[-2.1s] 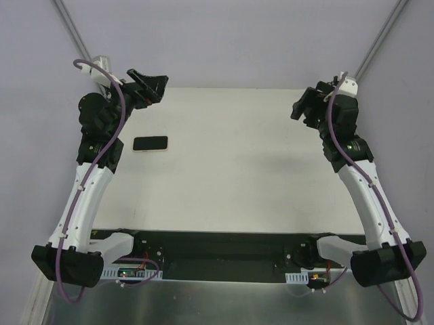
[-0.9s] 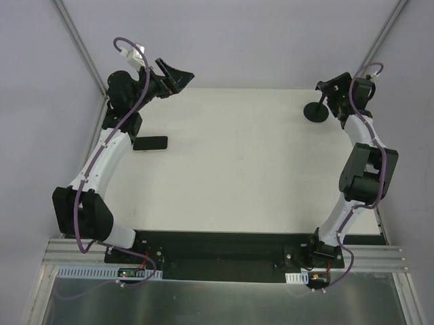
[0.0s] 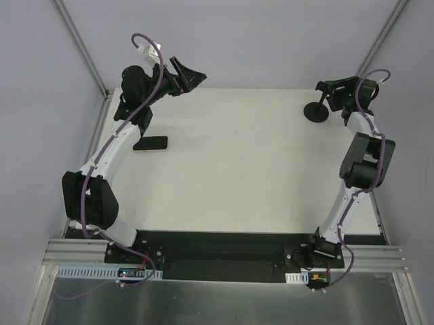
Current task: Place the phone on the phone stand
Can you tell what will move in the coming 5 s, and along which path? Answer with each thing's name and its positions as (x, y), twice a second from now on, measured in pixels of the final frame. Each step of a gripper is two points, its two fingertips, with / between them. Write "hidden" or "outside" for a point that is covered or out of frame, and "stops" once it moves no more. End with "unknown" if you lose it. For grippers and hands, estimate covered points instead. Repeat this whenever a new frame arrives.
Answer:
black round-base phone stand: (318, 104) (312, 104) (283, 109) (245, 116) (236, 120) (231, 123) stops
robot's right gripper: (327, 82)/(328, 96) (324, 83)/(324, 90) (270, 91)/(270, 98) (247, 101)/(248, 107) (234, 108)/(234, 115) (233, 108)/(232, 114) (235, 109)/(239, 119) (234, 120)/(250, 120) (235, 118)/(246, 116) (238, 113)/(244, 111) (237, 111)/(244, 109)

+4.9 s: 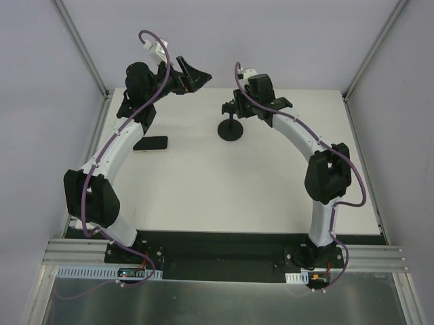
black phone with cream case: (151, 144) (151, 144) (151, 144) (151, 144) (151, 144) (151, 144) (151, 146) (151, 149) (156, 160) stops
black round-base phone stand: (231, 123) (230, 125) (227, 143) (223, 168) (225, 175) stops
robot's left gripper: (196, 76)/(211, 75) (204, 79)/(219, 78) (177, 121)/(195, 115) (159, 166)/(180, 156) (148, 177)/(164, 157) (150, 153)/(167, 136) (146, 127)/(157, 112) (143, 138)/(154, 124) (147, 162)/(166, 150) (145, 163)/(168, 160) (145, 164)/(167, 165)
robot's right gripper: (237, 111)/(244, 109) (240, 110)/(241, 110) (242, 127)/(243, 127) (235, 157)/(235, 156) (231, 165)/(241, 159) (237, 163)/(260, 152) (258, 164)/(282, 157) (251, 164)/(273, 158) (250, 170)/(272, 165) (253, 166)/(274, 162) (252, 167)/(273, 162)

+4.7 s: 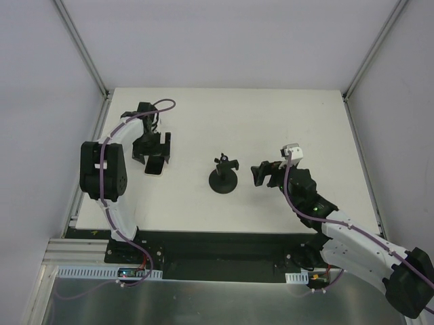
black phone with cream case: (156, 160) (156, 160) (156, 160) (156, 160) (159, 156) (161, 142) (163, 132) (164, 131) (165, 130) (165, 128) (182, 134)
robot's left gripper: (146, 162)/(168, 162) (147, 164)/(168, 165) (147, 165)/(168, 166) (152, 165)/(165, 166) (155, 167)/(169, 166) (158, 145)/(173, 142) (160, 138)/(173, 136) (164, 140)/(177, 138) (166, 139)/(178, 138) (156, 133)/(174, 134) (161, 137)/(176, 148)
robot's right gripper: (252, 167)/(274, 162) (252, 167)/(273, 162) (251, 168)/(273, 163) (256, 164)/(279, 161) (251, 175)/(276, 170) (214, 181)/(239, 168) (178, 165)/(198, 153) (172, 154)/(184, 147) (169, 146)/(174, 143) (164, 140)/(166, 139) (193, 149)/(194, 148)

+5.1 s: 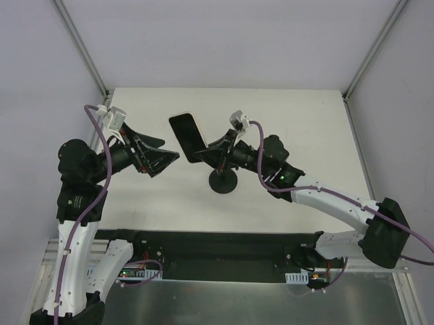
black phone with cream case: (189, 137) (195, 154) (197, 155) (197, 157) (197, 159) (196, 155) (186, 159) (183, 164) (183, 168) (187, 170) (193, 171)
robot's left gripper: (165, 139)/(178, 151) (184, 145)/(186, 160) (202, 148)/(202, 150) (201, 145)/(201, 147) (200, 146)/(200, 148) (196, 140)/(197, 141) (188, 145)/(190, 145) (184, 149)/(186, 149) (185, 154)/(186, 155) (191, 157)/(193, 157) (198, 158)/(199, 158)
robot's right gripper: (194, 152)/(195, 150) (201, 167)/(202, 165) (204, 169)/(204, 167) (202, 170)/(202, 168) (201, 173)/(201, 171) (200, 171)/(201, 159) (209, 159)/(225, 146) (235, 155)/(251, 150) (232, 170)/(239, 166) (232, 166)/(238, 162) (234, 163)/(236, 161)

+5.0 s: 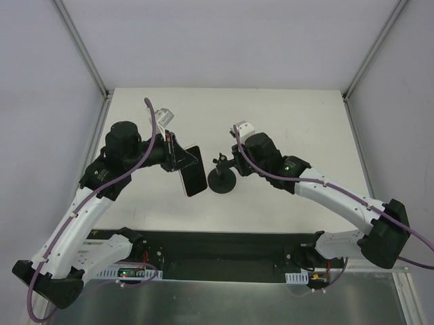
black phone with cream case: (192, 171) (212, 170) (222, 169) (228, 170) (234, 171) (229, 170) (221, 167) (206, 154) (203, 167) (210, 186) (214, 188)
black round-base phone stand: (222, 175) (220, 175) (219, 176) (219, 177) (219, 178) (219, 177) (217, 174) (201, 164) (200, 175) (210, 191) (214, 195)
robot's left gripper: (196, 158)/(198, 158) (214, 158)/(215, 159) (240, 166)/(239, 168) (244, 163)/(244, 165) (242, 165)/(242, 167) (238, 164)/(238, 166) (217, 154)/(219, 156) (201, 137)/(203, 138) (205, 150)/(206, 151) (218, 178)/(219, 180) (220, 180)/(221, 183)
robot's right gripper: (234, 163)/(236, 162) (231, 162)/(233, 161) (228, 164)/(230, 162) (229, 164)/(230, 162) (229, 164)/(230, 162) (229, 163)/(230, 161) (228, 162)/(229, 161) (225, 171)/(225, 171) (232, 163)/(237, 159) (214, 196)/(218, 182) (213, 194)/(214, 188)

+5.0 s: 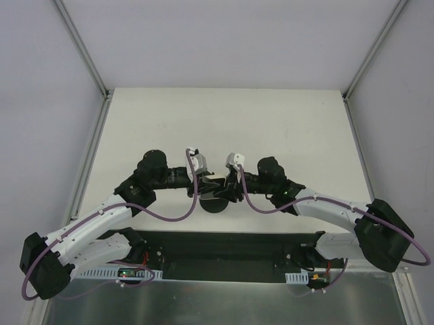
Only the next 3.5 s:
black phone with cream case: (214, 188) (210, 182) (191, 171) (159, 158) (126, 145) (111, 141) stops
black round-base phone stand: (214, 195) (210, 189) (192, 181) (162, 172) (131, 162) (115, 158) stops
robot's left gripper: (220, 180)/(221, 182) (218, 173)/(219, 175) (196, 160)/(198, 161) (132, 131)/(134, 131) (112, 124)/(114, 124) (105, 129)/(108, 129) (89, 125)/(114, 124) (146, 130)/(167, 135)
robot's right gripper: (213, 193)/(214, 188) (214, 189)/(222, 172) (224, 178)/(236, 161) (223, 178)/(236, 161) (223, 180)/(235, 162) (223, 179)/(235, 161) (224, 177)/(237, 160) (254, 159)/(276, 155)

